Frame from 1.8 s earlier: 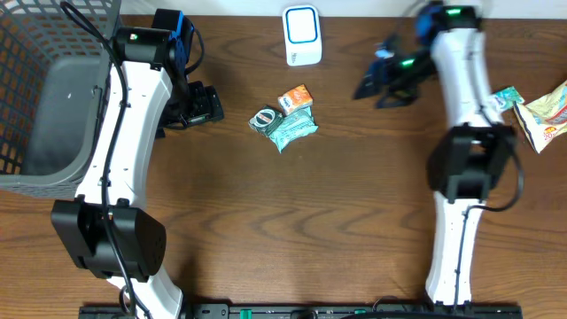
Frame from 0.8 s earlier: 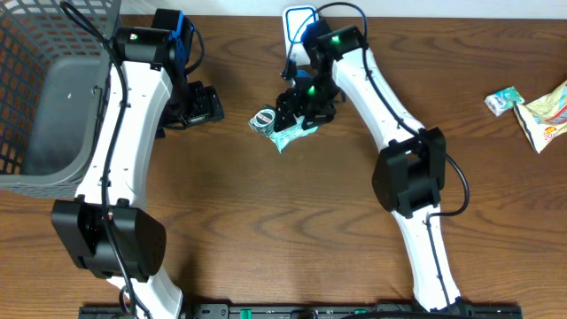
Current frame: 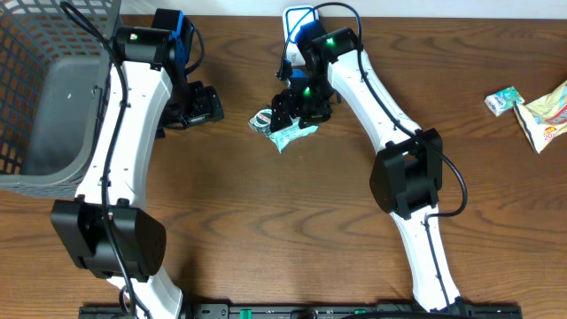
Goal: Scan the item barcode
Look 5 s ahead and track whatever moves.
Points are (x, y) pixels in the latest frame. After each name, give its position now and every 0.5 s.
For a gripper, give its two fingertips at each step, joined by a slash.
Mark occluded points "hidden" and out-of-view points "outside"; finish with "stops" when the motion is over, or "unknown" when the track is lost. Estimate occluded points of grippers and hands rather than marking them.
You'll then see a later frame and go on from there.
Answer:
robot's right gripper: (273, 129)/(298, 126) (273, 128)/(298, 126) (273, 128)/(298, 126) (273, 128)/(298, 126) (274, 128)/(300, 126) (290, 120)/(316, 121) (317, 107)/(349, 113) (317, 101)/(349, 108) (300, 109)/(324, 117) (284, 131)/(305, 138) (299, 137)/(315, 143)

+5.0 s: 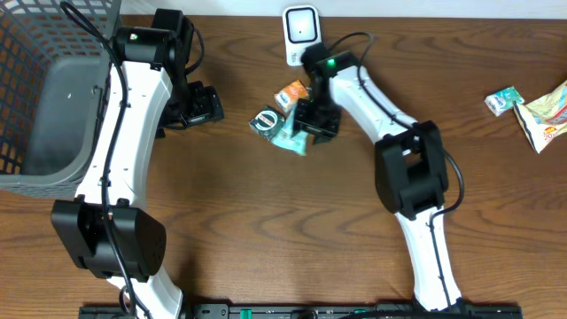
teal wipes pouch: (291, 133) (317, 136) (318, 137) (318, 137) (308, 127) (312, 81) (315, 58) (317, 36) hidden (307, 11) hidden
robot's right gripper: (299, 137)/(315, 143) (336, 129)/(355, 133) (314, 119)/(340, 104) (310, 137)/(329, 122) (314, 142)/(314, 142) (312, 72)/(312, 72) (308, 68)/(308, 68) (324, 46)/(324, 46) outside (301, 6)/(301, 6) outside

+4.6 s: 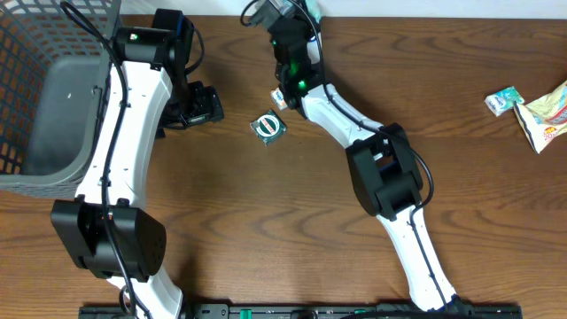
teal wipes pouch: (307, 11) hidden (528, 92) (536, 95) stops
small orange packet: (288, 93) (288, 93) (288, 93) (288, 93) (288, 93) (288, 93) (286, 95) (294, 98) (305, 99) (315, 97) (321, 78)
robot's right gripper: (300, 1)/(300, 1) outside (533, 70)/(542, 73) (484, 65)/(504, 77) (331, 65)/(354, 69) (287, 64)/(314, 75) (278, 89)/(295, 101) (293, 104)/(293, 104) (318, 97)/(318, 97) (320, 100)/(320, 100) (330, 96)/(330, 96)

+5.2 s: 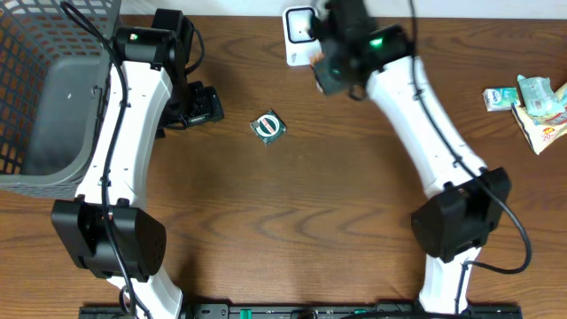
small orange packet: (323, 71) hidden hidden hidden hidden (547, 109) stops
dark green box with round white label: (268, 127) (268, 127) (268, 127) (268, 127) (268, 127) (268, 127) (268, 127) (268, 127) (268, 127) (268, 127) (284, 112)
robot's right gripper: (329, 64)/(329, 64) (309, 1)/(309, 1) (305, 13)/(305, 13) (350, 16)/(350, 16) (531, 70)/(531, 70) (518, 77)/(562, 94) (374, 65)/(389, 75) (269, 119)/(302, 102) (266, 136)/(293, 113) (260, 140)/(283, 121) (269, 134)/(282, 124)

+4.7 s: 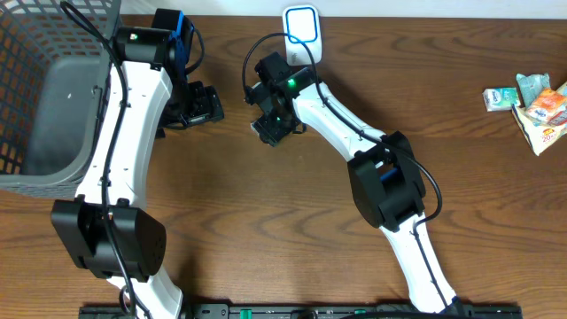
dark green box with round white label: (268, 127) (295, 102) (323, 77) (352, 55) (330, 57) (328, 43) (326, 35) hidden (303, 11) hidden hidden
robot's right gripper: (265, 138)/(280, 124) (278, 128)/(291, 118) (303, 93)/(319, 86) (351, 66)/(356, 69) (331, 69)/(336, 70) (330, 76)/(347, 71) (333, 22)/(349, 11) (314, 21)/(325, 8) (317, 28)/(328, 15) (467, 45)/(488, 39) (522, 90)/outside

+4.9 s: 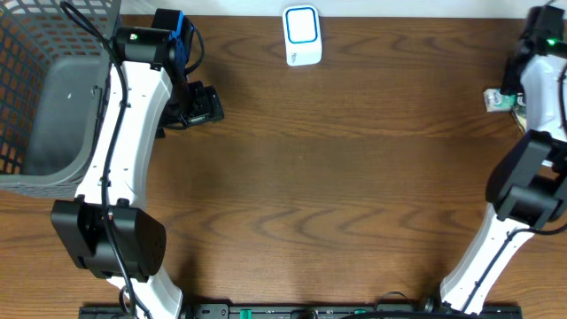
robot's right gripper: (524, 87)/outside (512, 73)/(560, 92) (498, 116)/(561, 139) (455, 232)/(511, 248) (446, 249)/(506, 256) (422, 216)/(482, 201) (405, 188)/(461, 171) (400, 182)/(452, 169) (415, 180)/(463, 181) stops

